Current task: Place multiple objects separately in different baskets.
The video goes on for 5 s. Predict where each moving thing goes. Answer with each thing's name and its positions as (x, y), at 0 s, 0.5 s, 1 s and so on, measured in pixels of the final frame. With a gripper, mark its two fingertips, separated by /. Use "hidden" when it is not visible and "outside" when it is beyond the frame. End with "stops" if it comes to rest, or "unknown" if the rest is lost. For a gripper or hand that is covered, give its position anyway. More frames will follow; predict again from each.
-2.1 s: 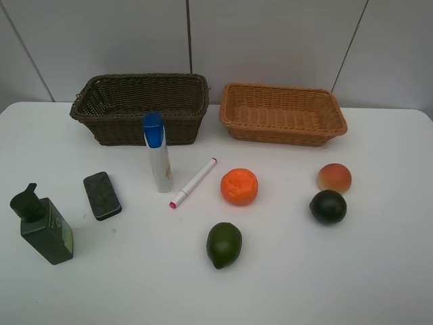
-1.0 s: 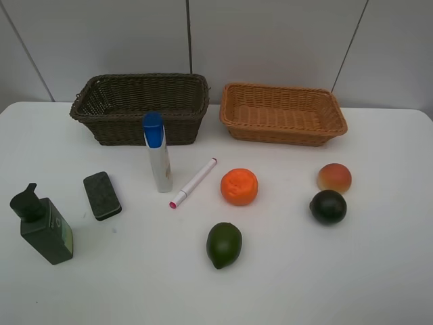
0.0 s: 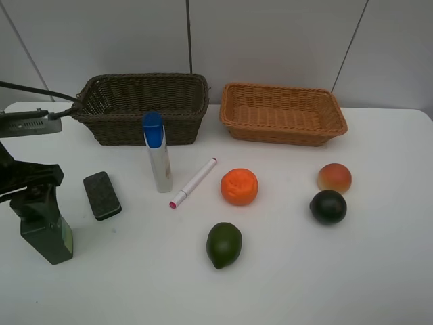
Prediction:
dark green pump bottle: (44, 227) (44, 227) (42, 227) (39, 228) (37, 159) (72, 79) (87, 90) (110, 103) (132, 117) stops
left gripper: (0, 228)/(54, 222) (1, 229)/(64, 222) (10, 231)/(64, 224) (23, 234)/(55, 230) (22, 162)/(50, 160) (61, 77)/(86, 80) (75, 88)/(95, 93) (84, 87)/(116, 85) (93, 85)/(136, 77) (125, 122)/(172, 116) (139, 146)/(178, 144)

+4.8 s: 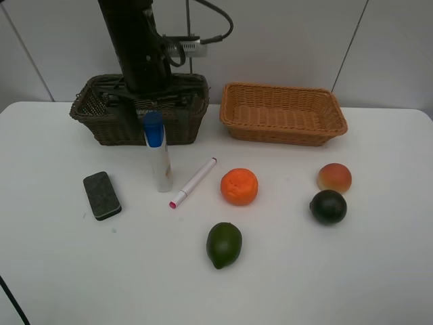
white bottle with blue cap: (158, 152) (159, 152) (163, 147) (149, 126) (127, 100) (114, 85) (107, 95) (101, 101) (99, 103) stops
black board eraser: (102, 196) (102, 196) (102, 196) (102, 196) (102, 196) (102, 196) (102, 196) (102, 196) (102, 196) (103, 189) (104, 176)
left gripper: (135, 141)/(183, 137) (143, 151)/(173, 151) (149, 151)/(169, 154) (134, 128)/(158, 128) (109, 101)/(140, 96) (94, 68)/(131, 59) (35, 141)/(86, 132) (18, 191)/(71, 181) (56, 203)/(100, 190) (82, 199)/(118, 185) (86, 184)/(118, 172)

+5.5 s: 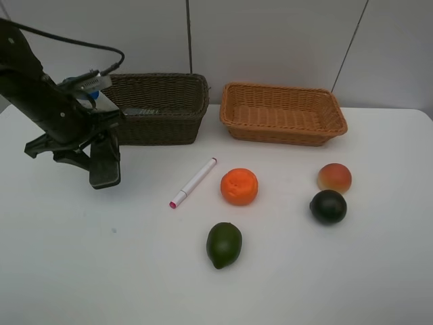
white bottle with blue cap: (96, 103) (94, 103) (91, 103) (88, 104) (82, 104) stops
black board eraser: (105, 162) (126, 66) (145, 91) (161, 110) stops
white marker with pink ends: (193, 183) (193, 183) (193, 183) (193, 183) (193, 183) (193, 183) (193, 183) (194, 170) (196, 157) (201, 77) (156, 61)
left gripper: (91, 169)/(118, 160) (112, 70)/(138, 62) (121, 69)/(154, 62) (138, 74)/(176, 70) (183, 96)/(222, 112) (181, 157)/(217, 176) (173, 177)/(206, 198) (179, 169)/(201, 183) (186, 161)/(197, 168) (192, 87)/(200, 92) (148, 66)/(162, 68)

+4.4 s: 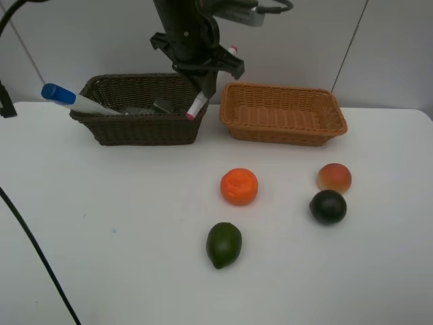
white marker with pink ends: (211, 83) (161, 53) (141, 106) stops
left gripper: (202, 93)/(209, 97) (155, 66)/(163, 68) (127, 69)/(165, 75) (77, 59)/(123, 62) (0, 72)/(24, 74) outside outside outside outside outside outside

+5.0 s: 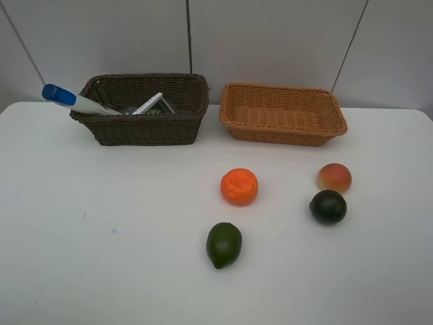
dark round mangosteen: (328, 207) (328, 207) (328, 207) (328, 207) (328, 207) (334, 210) (332, 178) (325, 131) (317, 101) (307, 106) (306, 106)
right gripper: outside outside outside (312, 205)/(360, 204) (307, 215)/(354, 215) (312, 223)/(351, 221) (312, 188)/(346, 186) (308, 137)/(339, 136) (305, 100)/(337, 99) (304, 91)/(346, 93) (310, 128)/(354, 129)

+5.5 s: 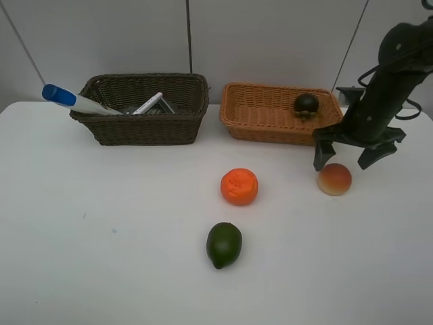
red-yellow peach: (334, 179) (334, 179) (338, 180) (342, 125) (330, 104) (309, 123) stops
orange tangerine: (239, 187) (239, 187) (239, 187) (239, 187) (239, 187) (239, 187) (239, 187) (239, 187) (238, 188) (246, 188) (252, 188)
right gripper: (317, 170)/(362, 169) (315, 188)/(357, 184) (319, 188)/(356, 183) (323, 131)/(359, 126) (315, 101)/(353, 101) (301, 109)/(338, 114) (270, 139)/(309, 133) (240, 168)/(279, 152) (225, 184)/(264, 165) (225, 196)/(264, 174) (227, 204)/(268, 179)

